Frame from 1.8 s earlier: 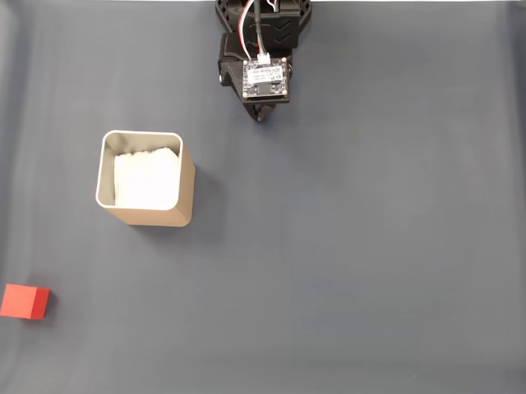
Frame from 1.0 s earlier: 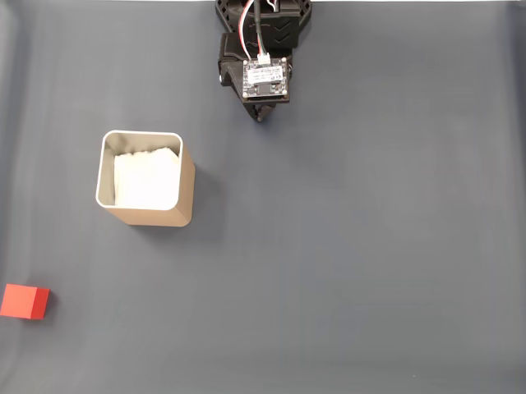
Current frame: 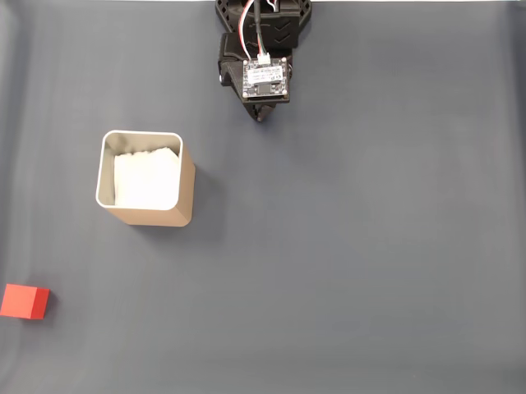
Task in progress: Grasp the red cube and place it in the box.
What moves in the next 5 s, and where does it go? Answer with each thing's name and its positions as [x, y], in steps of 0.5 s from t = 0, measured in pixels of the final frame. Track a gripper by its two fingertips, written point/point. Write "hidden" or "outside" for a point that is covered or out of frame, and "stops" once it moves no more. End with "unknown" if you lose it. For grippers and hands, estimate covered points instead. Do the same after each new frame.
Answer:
gripper: [257, 121]/[261, 121] [257, 121]/[261, 121] [257, 121]/[261, 121] [257, 121]/[261, 121] [257, 121]/[261, 121] [257, 121]/[261, 121] [257, 121]/[261, 121] [257, 121]/[261, 121] [256, 128]/[261, 129] [255, 143]/[261, 145] [251, 166]/[258, 168]

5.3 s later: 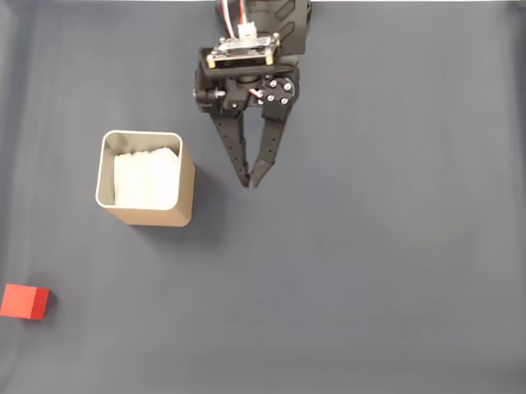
gripper: [246, 185]/[253, 187] [188, 193]/[194, 197] [128, 205]/[133, 210] [84, 223]/[95, 236] [57, 238]/[82, 266] [34, 254]/[72, 297] [21, 272]/[69, 323] [13, 270]/[61, 323] [13, 273]/[62, 323] [8, 279]/[55, 329] [8, 281]/[46, 325]

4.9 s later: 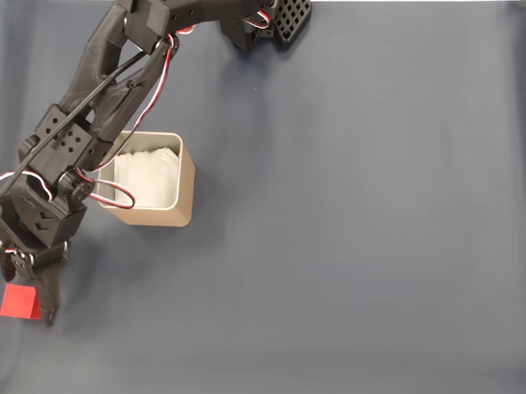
red cube: [25, 302] [23, 301] [19, 298] [16, 294] [16, 291] [26, 282] [37, 266] [25, 250] [47, 216] [78, 178] [101, 159]
gripper: [8, 281]/[48, 326] [5, 281]/[35, 321] [4, 280]/[27, 317] [4, 278]/[20, 314] [4, 275]/[20, 311] [15, 266]/[33, 300] [24, 247]/[45, 283] [12, 229]/[34, 269] [36, 195]/[59, 235] [66, 157]/[91, 196] [89, 139]/[114, 176]

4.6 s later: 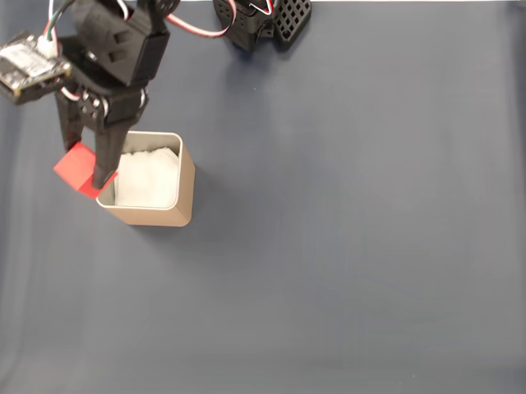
red cube: [85, 170] [105, 156] [121, 146] [124, 152] [126, 155] [127, 157] [151, 173] [157, 179] [162, 184] stops
gripper: [72, 149]/[98, 188] [93, 136]/[118, 173] [110, 127]/[135, 162] [112, 132]/[138, 166] [113, 136]/[140, 169] [110, 134]/[139, 168] [114, 140]/[151, 171] [108, 140]/[155, 175] [102, 140]/[159, 178] [157, 155]/[192, 178] [226, 175]/[232, 176]

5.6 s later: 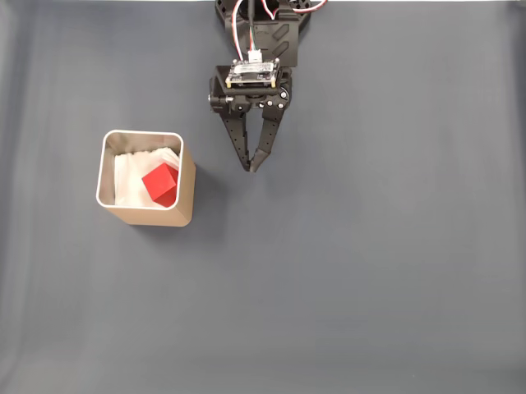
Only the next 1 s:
gripper: [247, 170]/[253, 172] [252, 148]/[258, 150] [257, 126]/[262, 128]

